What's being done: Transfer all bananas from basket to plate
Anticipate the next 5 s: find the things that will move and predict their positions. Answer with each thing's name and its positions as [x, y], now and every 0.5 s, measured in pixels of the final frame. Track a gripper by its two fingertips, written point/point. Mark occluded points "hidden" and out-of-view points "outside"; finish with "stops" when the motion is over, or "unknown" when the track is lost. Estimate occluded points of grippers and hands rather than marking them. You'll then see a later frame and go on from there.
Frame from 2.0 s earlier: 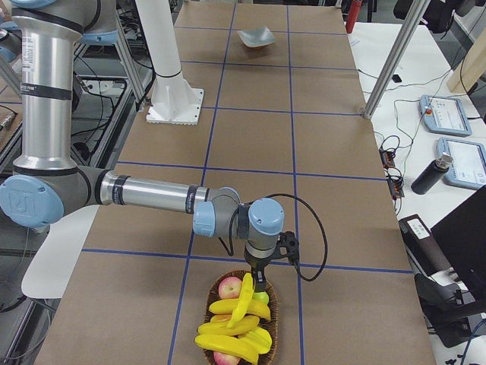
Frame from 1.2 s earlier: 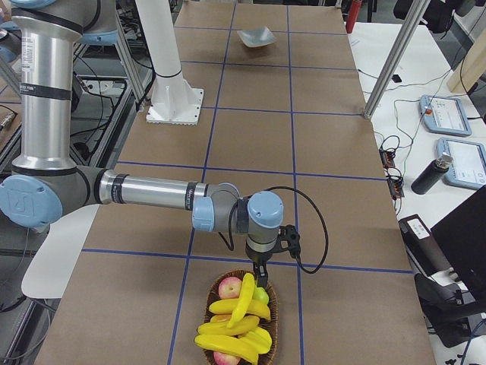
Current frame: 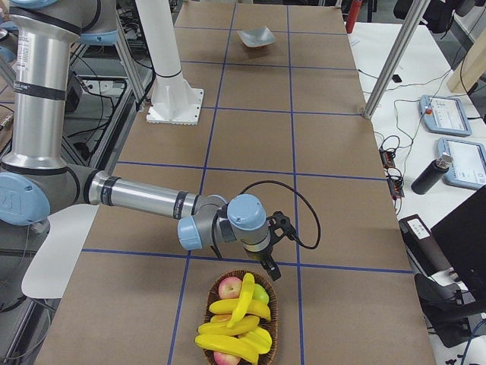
yellow banana: [244, 300] [244, 300] [243, 300] [241, 300] [262, 271] [291, 231] [306, 176] [302, 123] [292, 91] [281, 59] [278, 52]
robot's left gripper: outside outside outside outside outside outside outside [295, 1]/[291, 5] [293, 20]/[293, 20] [286, 33]/[289, 30] [279, 42]/[284, 37]
robot's right gripper: [256, 254]/[272, 276] [240, 276]/[260, 295] [238, 288]/[251, 301] [243, 291]/[252, 298] [261, 274]/[270, 282] [297, 236]/[305, 245] [311, 167]/[316, 175] [305, 116]/[308, 124] [291, 82]/[293, 90] [280, 58]/[282, 65] [276, 47]/[278, 54]

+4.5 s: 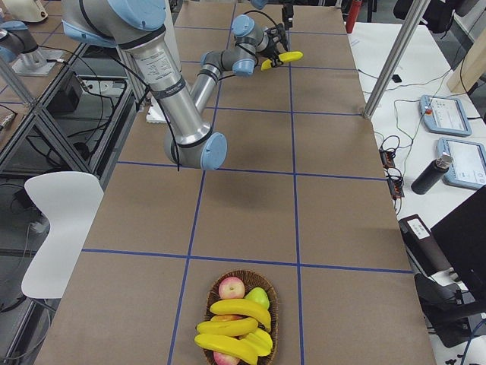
yellow banana: [281, 59] [278, 52] [275, 45] [271, 41] [271, 41] [271, 40] [267, 35] [263, 29] [260, 27] [260, 31] [260, 35]
robot's left gripper: [286, 33]/[289, 30] [279, 42]/[283, 37] [275, 47]/[280, 42] [277, 49]/[281, 44] [279, 50]/[281, 48] [279, 48]/[281, 46] [277, 45]/[279, 43] [272, 34]/[275, 33] [263, 30]/[265, 30] [264, 33]/[265, 34] [267, 33]/[267, 36]
robot's right gripper: [280, 58]/[282, 65] [276, 47]/[278, 54] [273, 44]/[275, 51] [268, 40]/[271, 48] [268, 38]/[270, 45] [270, 39]/[275, 57] [284, 63]/[288, 81] [301, 91]/[305, 109] [307, 123]/[315, 140] [306, 153]/[318, 171] [305, 158]/[318, 176]

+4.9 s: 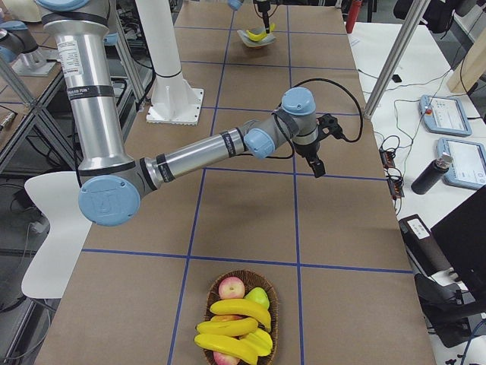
robot's left gripper: [266, 34]/[267, 36] [269, 30]/[270, 35] [271, 29]/[271, 34] [272, 29]/[272, 34] stops
robot's right gripper: [305, 157]/[318, 176] [304, 159]/[317, 178] [297, 182]/[311, 202] [285, 247]/[300, 273] [259, 308]/[264, 343] [235, 326]/[232, 362] [231, 337]/outside [232, 340]/outside [234, 340]/outside [235, 338]/outside [236, 337]/[230, 360]

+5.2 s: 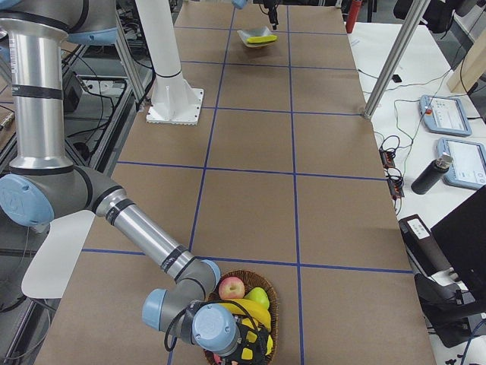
yellow banana: [229, 346] [249, 324] [269, 302] [288, 280] [300, 202] [298, 149] [296, 99] [292, 68] [285, 61] [279, 54] [274, 50]
robot's left gripper: [276, 28]/[274, 32] [275, 28]/[274, 32] [276, 28]/[274, 33] [282, 32]/[279, 35] [285, 41]/[281, 42] [281, 45]/[279, 42] [275, 47]/[272, 42] [268, 47]/[264, 40] [264, 49]/[260, 42] [261, 51]/[257, 44] [257, 52]/[255, 48]
robot's right gripper: [237, 340]/[233, 356] [247, 334]/[245, 349] [265, 324]/[263, 341] [293, 268]/[290, 283] [304, 195]/[301, 207] [312, 132]/[309, 142] [307, 81]/[303, 91] [290, 59]/[287, 68] [278, 50]/[276, 59] [275, 46]/[273, 55] [275, 45]/[272, 54]

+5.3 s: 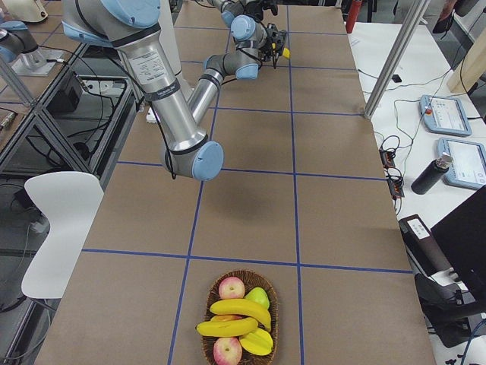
yellow banana: [273, 49] [274, 42] [274, 35] [275, 29] [272, 26] [267, 28] [263, 32] [259, 35] stops
robot's left gripper: [257, 52]/[255, 49] [259, 54]/[257, 52] [265, 44]/[264, 44] [264, 31]/[263, 32] [259, 30]/[257, 32] [257, 30]/[254, 32] [257, 26]/[251, 32] [259, 28]/[252, 33] [261, 29]/[254, 34] stops
robot's right gripper: [277, 42]/[274, 55] [290, 46]/[284, 68] [301, 83]/[295, 103] [301, 126]/[298, 146] [294, 167]/[296, 188] [291, 182]/[295, 204] [292, 183]/[295, 205] [287, 191]/[291, 214] [275, 235]/[280, 262] [265, 279]/[268, 309] [260, 293]/[261, 319]

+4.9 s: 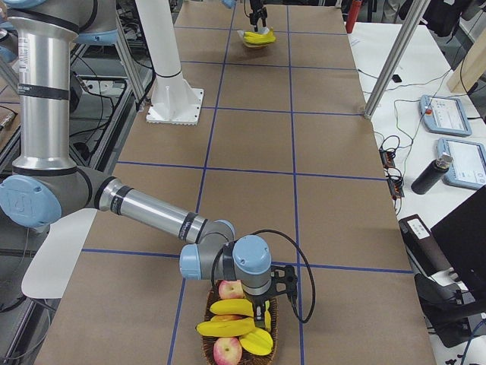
curved yellow banana: [244, 308] [245, 307] [246, 306] [249, 305] [262, 291] [282, 265] [295, 217] [302, 150] [303, 99] [291, 77] [284, 65]
robot's left gripper: [263, 30]/[256, 35] [264, 30]/[257, 35] [265, 30]/[257, 35] [265, 31]/[257, 35] [265, 31]/[257, 35] [268, 32]/[261, 36] [276, 35]/[269, 38] [279, 45]/[273, 45] [273, 53]/[266, 48] [267, 55]/[259, 49] [263, 56]/[254, 50]
robot's right gripper: [260, 293]/[261, 320] [259, 296]/[258, 321] [258, 302]/[257, 321] [263, 299]/[262, 313] [270, 300]/[270, 314] [297, 270]/[298, 284] [307, 206]/[306, 217] [318, 138]/[315, 148] [308, 92]/[306, 101] [296, 66]/[294, 76] [282, 55]/[280, 64]

